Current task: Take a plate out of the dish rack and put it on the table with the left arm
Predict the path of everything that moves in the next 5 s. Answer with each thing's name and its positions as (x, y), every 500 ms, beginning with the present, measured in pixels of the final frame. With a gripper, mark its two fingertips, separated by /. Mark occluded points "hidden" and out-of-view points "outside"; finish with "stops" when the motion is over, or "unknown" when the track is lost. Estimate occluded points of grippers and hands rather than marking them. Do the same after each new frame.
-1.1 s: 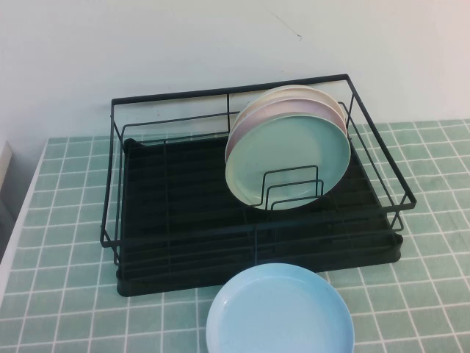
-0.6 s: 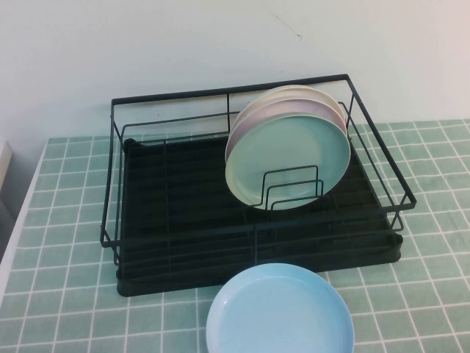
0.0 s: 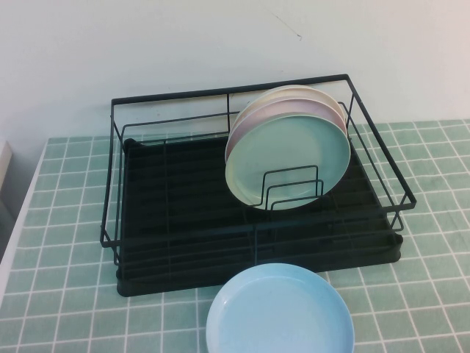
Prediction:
green plate: (288, 162) (288, 162) (288, 162) (288, 162) (288, 162) (288, 162) (288, 162) (288, 162) (288, 162) (289, 156) (312, 124)
robot's left gripper: outside outside outside outside outside (66, 106)/(66, 106) (148, 88)/(157, 95) (222, 124)/(244, 146) (235, 141)/(258, 158) (237, 150)/(241, 152) (243, 98)/(244, 99)

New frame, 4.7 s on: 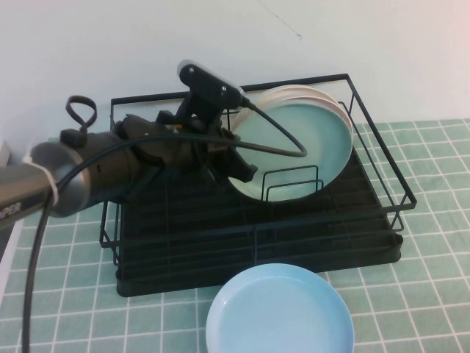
green plate: (289, 152) (327, 106) (300, 206) (272, 307) (280, 321) (280, 331) stops
robot's left gripper: (237, 139)/(239, 140) (250, 75)/(251, 76) (190, 209)/(190, 209) (200, 283)/(200, 283) (212, 300)/(213, 301) (193, 304)/(219, 308) (167, 238)/(175, 241) (58, 279)/(59, 280) outside outside outside

